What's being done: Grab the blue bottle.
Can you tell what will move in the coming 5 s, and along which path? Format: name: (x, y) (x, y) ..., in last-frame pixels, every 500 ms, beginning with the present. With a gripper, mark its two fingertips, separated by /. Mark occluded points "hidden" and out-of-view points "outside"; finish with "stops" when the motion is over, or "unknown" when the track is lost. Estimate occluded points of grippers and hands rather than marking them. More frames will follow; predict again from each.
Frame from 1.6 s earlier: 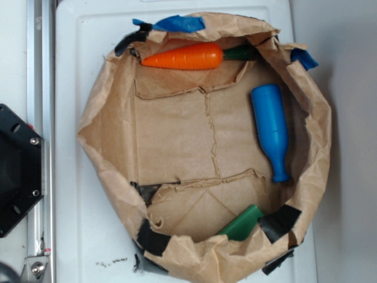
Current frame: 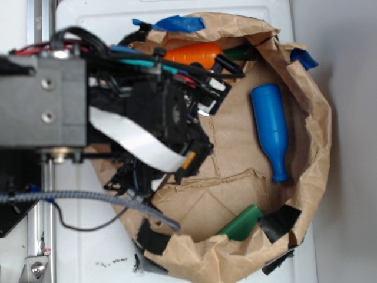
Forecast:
blue plastic bottle: (271, 129) (271, 129) (271, 129) (271, 129) (272, 128) (274, 128) (276, 127) (261, 131) (246, 135) (241, 135) (232, 135)
robot's right gripper: (213, 106)/(177, 162) (234, 120)/(199, 166) (247, 124)/(213, 170) (247, 124)/(213, 170) (254, 117)/(208, 146) (254, 108)/(211, 138) (270, 104)/(228, 137) (283, 104)/(241, 137) (282, 110)/(242, 143) (281, 113)/(244, 144) (275, 118)/(244, 144)

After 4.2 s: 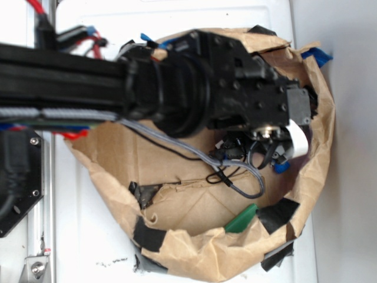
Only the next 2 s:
blue plastic bottle: (246, 135) (237, 135) (229, 135) (217, 133) (203, 129)
robot's right gripper: (283, 112)/(243, 144) (277, 118)/(246, 144) (267, 118)/(237, 146) (231, 109)/(209, 153) (211, 99)/(212, 151)

